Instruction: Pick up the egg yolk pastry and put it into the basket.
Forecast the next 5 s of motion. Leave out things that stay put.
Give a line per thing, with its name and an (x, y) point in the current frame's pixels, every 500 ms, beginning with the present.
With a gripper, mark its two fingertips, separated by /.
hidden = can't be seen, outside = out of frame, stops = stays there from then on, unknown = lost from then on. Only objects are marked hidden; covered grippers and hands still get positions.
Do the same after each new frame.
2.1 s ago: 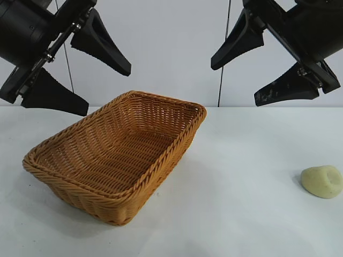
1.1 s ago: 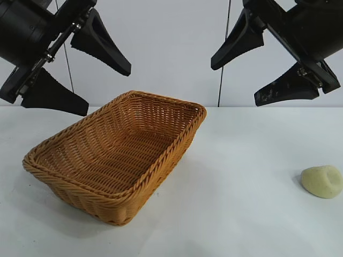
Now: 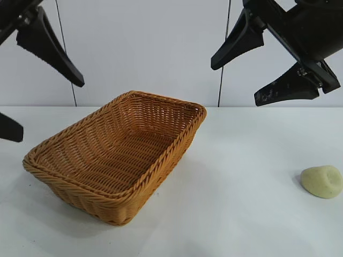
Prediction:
brown wicker basket: (115, 156) (115, 156) (115, 156) (115, 156) (115, 156) (115, 156) (115, 156) (132, 150) (152, 136) (166, 161) (166, 168)
robot's left gripper: (29, 126)/(68, 93) (32, 169)/(66, 134) (59, 220)/(89, 186) (61, 205)/(86, 175) (62, 205)/(87, 176) (60, 204)/(87, 175) (56, 207)/(70, 193) (66, 193)/(70, 189) (71, 139)/(76, 137) (84, 148)/(89, 147) (91, 164)/(95, 163)

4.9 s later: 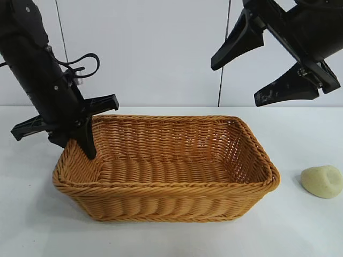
robot's left gripper: (89, 161)/(94, 159) (85, 166)/(104, 161) (73, 133)/(104, 124) (12, 81)/(46, 78) outside outside outside stops
robot's right gripper: (225, 82)/(254, 103) (225, 82)/(254, 103) (225, 82)/(254, 103) (225, 82)/(254, 103) (225, 82)/(254, 103) (225, 82)/(254, 103) (225, 83)/(254, 104) (225, 83)/(254, 104) (226, 83)/(254, 104) (249, 89)/(281, 102) (324, 131)/outside

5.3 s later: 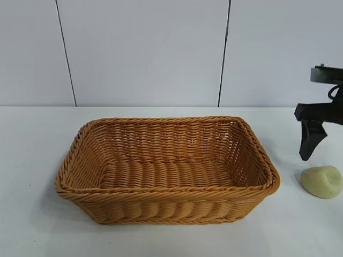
pale yellow egg yolk pastry: (322, 182) (324, 178) (322, 143) (275, 86) (199, 110) (156, 147) (159, 170) stops
robot's right gripper: (321, 165)/outside (321, 189)/outside (333, 153)/(340, 153) (279, 92)/(286, 93) (174, 101)/(180, 101) (157, 151)/(163, 151) (149, 158)/(181, 156) (192, 101)/(225, 95) (295, 91)/(330, 88) (339, 93)/outside outside

